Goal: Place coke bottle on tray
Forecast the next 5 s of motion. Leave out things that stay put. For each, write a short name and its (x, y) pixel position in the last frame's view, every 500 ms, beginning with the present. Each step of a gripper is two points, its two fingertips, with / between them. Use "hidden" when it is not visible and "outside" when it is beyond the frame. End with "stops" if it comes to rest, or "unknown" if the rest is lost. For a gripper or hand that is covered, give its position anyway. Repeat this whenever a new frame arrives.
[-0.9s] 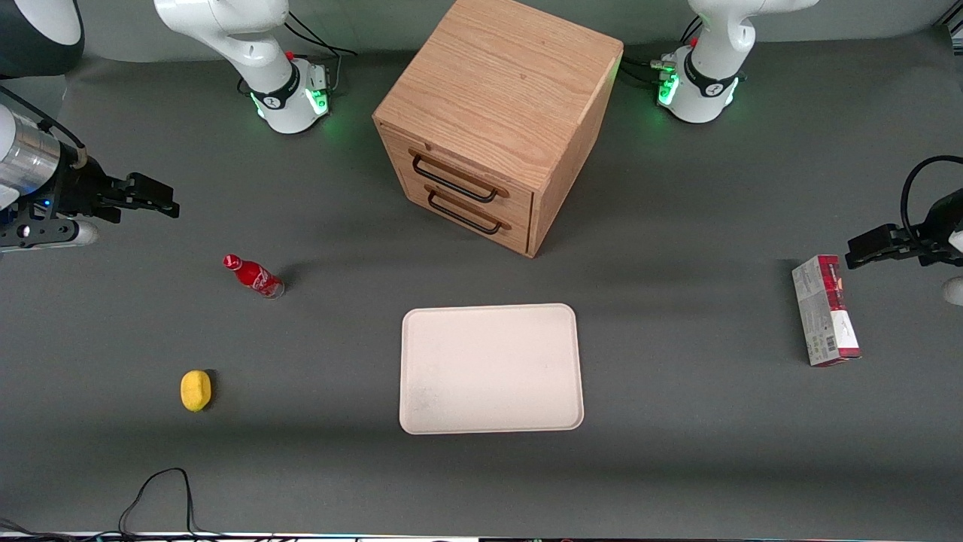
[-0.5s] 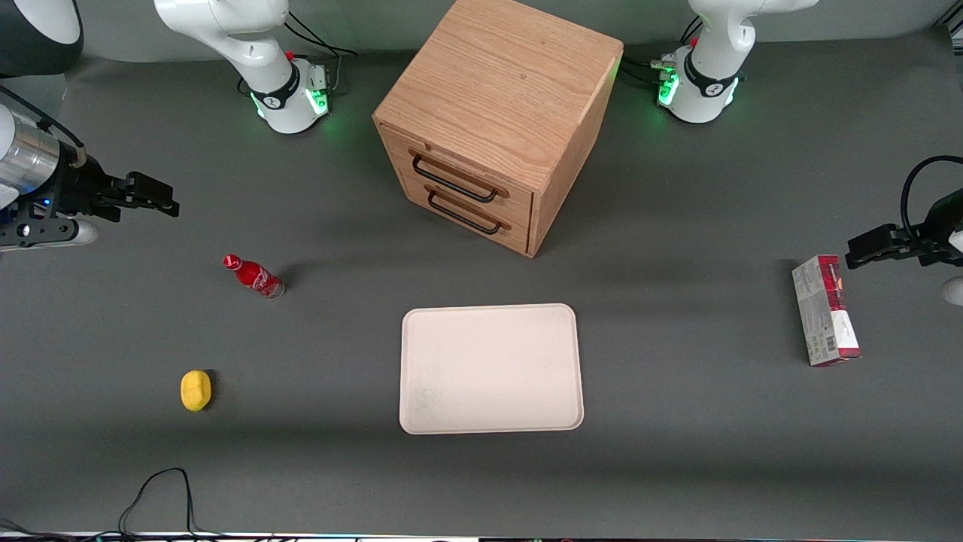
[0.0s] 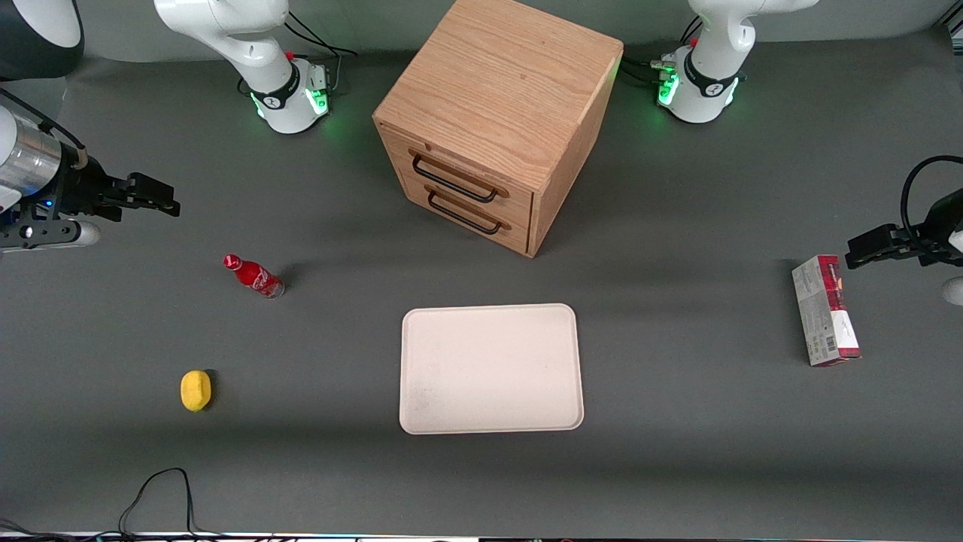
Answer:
red coke bottle: (256, 277) (256, 277) (256, 277) (256, 277) (256, 277) (256, 277) (256, 277) (256, 277) (244, 277) (212, 276) (239, 295)
gripper: (123, 215)/(176, 210) (132, 200)/(183, 196) (157, 206)/(204, 203) (195, 247)/(238, 245) (211, 262)/(251, 261) (212, 263)/(253, 261) (216, 263)/(250, 261) (229, 264)/(242, 263) (218, 265)/(232, 264) (168, 254)/(184, 254) (194, 286)/(212, 286)

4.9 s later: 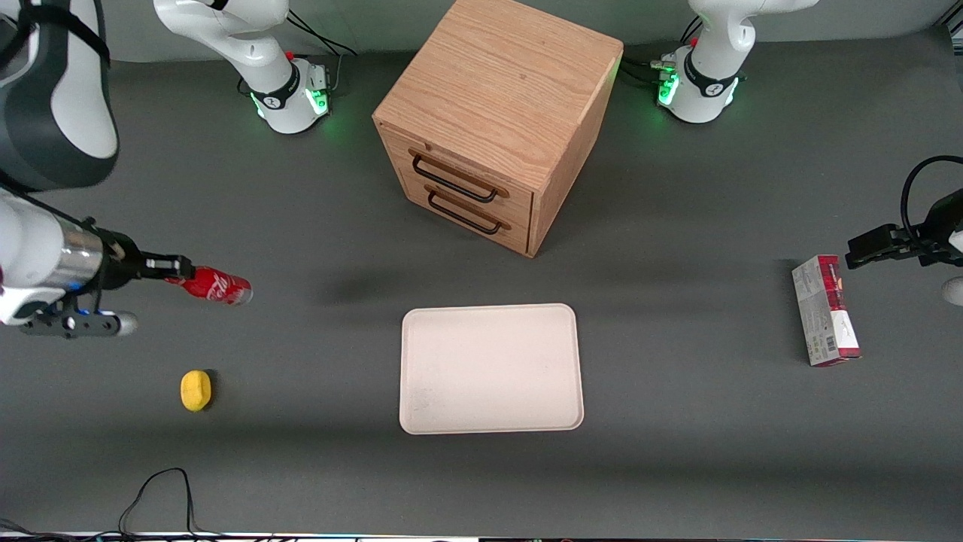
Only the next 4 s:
red coke bottle: (214, 286) (302, 318) (360, 353) (410, 383) stops
gripper: (177, 274)/(194, 274) (271, 307)/(288, 308) (363, 353)/(379, 355) (385, 368)/(400, 370) (388, 374)/(403, 376) (380, 374)/(413, 378) (372, 373)/(418, 379) (348, 358)/(396, 365) (255, 311)/(305, 313)

